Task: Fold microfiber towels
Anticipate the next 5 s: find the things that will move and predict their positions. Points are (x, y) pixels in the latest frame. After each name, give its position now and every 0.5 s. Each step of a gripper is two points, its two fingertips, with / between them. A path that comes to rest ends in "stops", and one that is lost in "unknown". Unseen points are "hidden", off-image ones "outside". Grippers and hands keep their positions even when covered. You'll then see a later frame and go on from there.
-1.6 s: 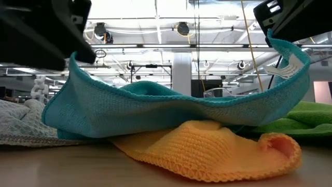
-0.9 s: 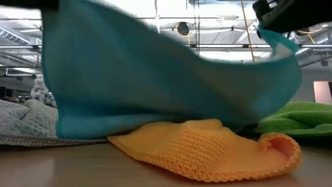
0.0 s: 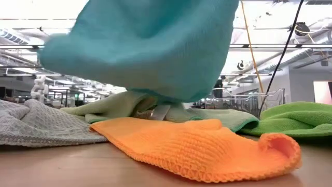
teal microfiber towel: (148, 42) (163, 64) (179, 86) (181, 87) (189, 87) (187, 85) (187, 85) (135, 38) (125, 29) (129, 41) (143, 75)
robot's left gripper: outside outside (68, 22)/(23, 8) (91, 71)/(84, 70) (89, 92)/(88, 92) (86, 54)/(81, 53) (86, 99)/(75, 104) outside outside outside outside

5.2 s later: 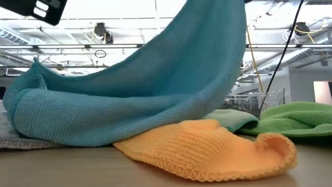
teal microfiber towel: (150, 92) (153, 94) (159, 81) (165, 69) (171, 74) (174, 93) (174, 94) (171, 91) (159, 79) (142, 60) (125, 42)
robot's left gripper: outside (49, 81)/(17, 76) (69, 81)/(68, 82) (76, 68)/(76, 68) (73, 89)/(73, 92) (109, 43)/(106, 39) (123, 81)/(126, 74) (136, 95)/(140, 85) (145, 30)/(144, 27) outside outside

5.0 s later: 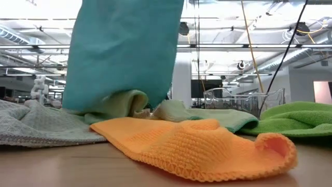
teal microfiber towel: (125, 42) (135, 31) (141, 29) (145, 50) (142, 50) (142, 72) (143, 85) (144, 94) (145, 100) stops
robot's left gripper: outside outside outside outside outside (92, 27)/(92, 26) (102, 45)/(102, 45) (104, 68)/(104, 68) (106, 82)/(107, 82) (105, 69)/(108, 66) (86, 63)/(80, 58)
robot's right gripper: outside outside outside outside outside (180, 16)/(180, 16) (186, 55)/(186, 55) (191, 73)/(191, 73) (191, 80)/(193, 81) (197, 74)/(202, 76) (205, 76)/(204, 79)

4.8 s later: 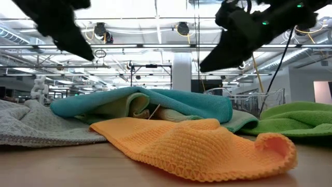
teal microfiber towel: (145, 101) (145, 101) (145, 101) (144, 102) (143, 103) (142, 104) (136, 98) (138, 109) stops
robot's left gripper: (95, 59)/(93, 54) (82, 91)/(68, 99) (88, 96)/(83, 103) (80, 102)/(79, 103) (75, 103)/(75, 104) (73, 106)/(72, 107) (55, 92)/(55, 92) (52, 91)/(42, 93) (52, 78)/(39, 80) (57, 90)/(32, 101) (53, 103)/(40, 108)
robot's right gripper: (200, 68)/(202, 71) (208, 97)/(205, 96) (218, 97)/(215, 94) (233, 108)/(228, 106) (230, 114)/(227, 113) (225, 115)/(225, 115) (238, 108)/(238, 108) (247, 97)/(238, 101) (213, 51)/(210, 60) (188, 35)/(189, 46) (152, 50)/(157, 60)

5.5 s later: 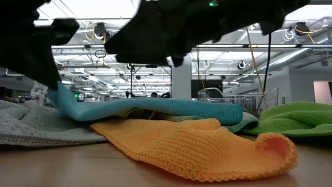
teal microfiber towel: (143, 108) (150, 104) (157, 95) (161, 89) (165, 89) (163, 89) (162, 89) (168, 87) (179, 85) (183, 90) (186, 99)
robot's left gripper: (63, 88)/(62, 88) (92, 69)/(91, 69) (121, 58)/(120, 59) (138, 35)/(138, 35) (149, 30)/(149, 30) (142, 30)/(142, 30) (144, 35)/(143, 35) (153, 27)/(152, 27) (177, 21)/(177, 21) (195, 49)/(194, 49) (202, 44)/(201, 43)
robot's right gripper: (104, 49)/(116, 58) (104, 61)/(116, 67) (111, 70)/(123, 78) (178, 61)/(179, 63) (179, 65)/(174, 64) (168, 84)/(161, 79) (159, 89)/(156, 87) (166, 74)/(166, 74) (186, 73)/(186, 73) (202, 92)/(197, 89) (211, 77)/(205, 74)

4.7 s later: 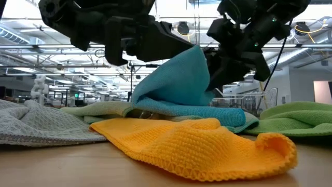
teal microfiber towel: (185, 92) (187, 103) (187, 103) (187, 103) (187, 103) (187, 102) (187, 99) (189, 97) (190, 103) (191, 105) (191, 107)
robot's left gripper: (198, 51)/(198, 51) (202, 35)/(202, 29) (173, 49)/(173, 46) (177, 90)/(176, 87) (179, 101)/(178, 100) (184, 93)/(184, 93) (187, 63)/(187, 63) (193, 72)/(193, 72) (192, 74)/(193, 73) (173, 53)/(170, 49) (159, 78)/(144, 94)
robot's right gripper: (204, 89)/(198, 85) (217, 77)/(211, 76) (214, 79)/(213, 80) (215, 101)/(216, 102) (220, 110)/(221, 111) (215, 103)/(215, 104) (204, 91)/(204, 91) (198, 93)/(198, 94) (213, 89)/(214, 92) (228, 86)/(226, 90) (238, 99)/(228, 101)

